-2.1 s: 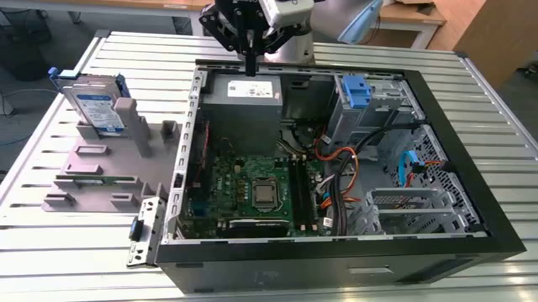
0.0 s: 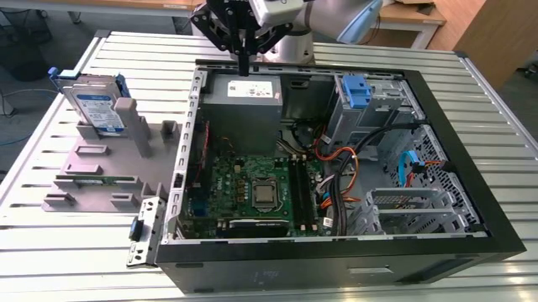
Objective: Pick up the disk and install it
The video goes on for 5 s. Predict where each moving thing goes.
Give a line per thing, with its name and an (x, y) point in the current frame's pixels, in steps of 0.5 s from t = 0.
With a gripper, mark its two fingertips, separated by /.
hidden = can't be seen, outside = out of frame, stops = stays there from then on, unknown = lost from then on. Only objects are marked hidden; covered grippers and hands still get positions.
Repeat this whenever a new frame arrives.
gripper: (240, 74)/(240, 74) (237, 73)/(237, 73) (234, 73)/(234, 73) (234, 73)/(233, 73) (233, 73)/(233, 73) (232, 73)/(231, 73) (230, 73)/(230, 73) (228, 73)/(228, 73) (224, 73)/(224, 73) (220, 73)/(220, 73) (219, 73)/(219, 73)

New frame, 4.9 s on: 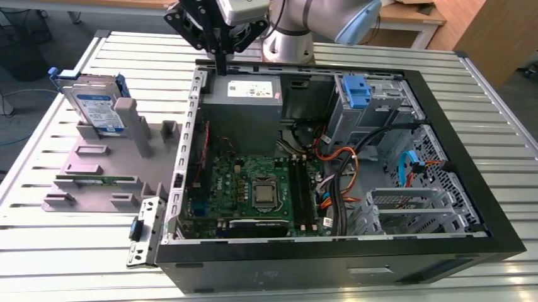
gripper: (219, 73)/(219, 73) (219, 73)/(218, 73) (217, 73)/(217, 73) (213, 73)/(213, 73) (209, 73)/(208, 73) (205, 72)/(205, 72) (202, 72)/(202, 72) (200, 72)/(199, 72) (196, 72)/(196, 72) (192, 72)/(192, 72) (189, 72)/(188, 72)

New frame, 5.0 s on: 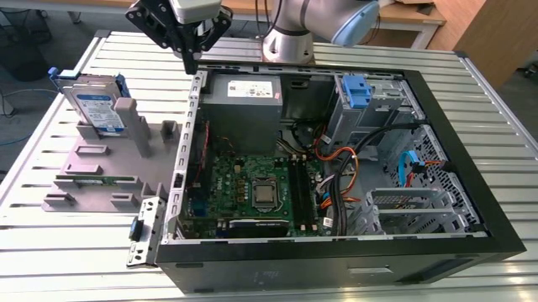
gripper: (189, 72)/(188, 72) (185, 72)/(185, 72) (182, 72)/(182, 72) (180, 72)/(180, 72) (178, 72)/(177, 72) (175, 72)/(175, 72) (173, 72)/(173, 72) (170, 71)/(170, 71) (168, 71)/(168, 71) (165, 71)/(165, 71) (164, 71)/(163, 71)

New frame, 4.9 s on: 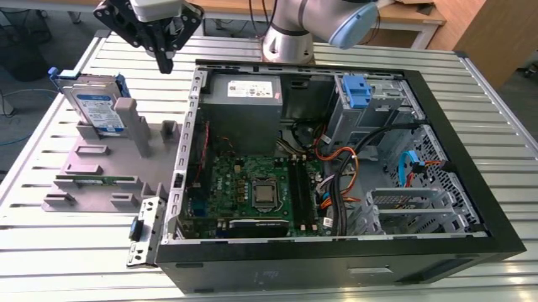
gripper: (164, 71)/(163, 71) (163, 71)/(163, 71) (162, 71)/(162, 71) (161, 71)/(160, 71) (157, 71)/(157, 71) (154, 71)/(153, 71) (148, 71)/(148, 71) (146, 71)/(146, 71) stops

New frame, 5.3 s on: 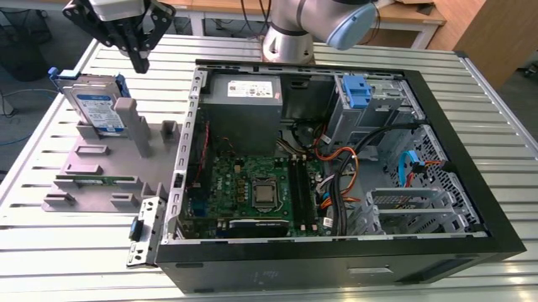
gripper: (140, 71)/(140, 71) (137, 71)/(137, 71) (133, 71)/(133, 71) (129, 71)/(129, 71) (125, 71)/(125, 71) (121, 71)/(120, 71) (116, 71)/(116, 71) (111, 71)/(111, 71) (107, 71)/(107, 71) (103, 71)/(102, 71) (96, 72)/(96, 71)

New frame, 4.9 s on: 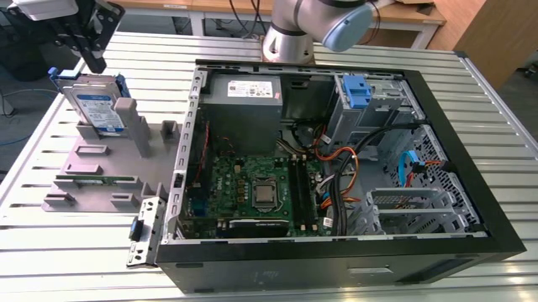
gripper: (98, 71)/(97, 71) (91, 72)/(90, 72) (86, 72)/(86, 72) (85, 71)/(85, 71) (85, 71)/(84, 71) (84, 71)/(84, 71) (85, 71)/(84, 71) (86, 73)/(85, 73) (85, 73)/(85, 73) stops

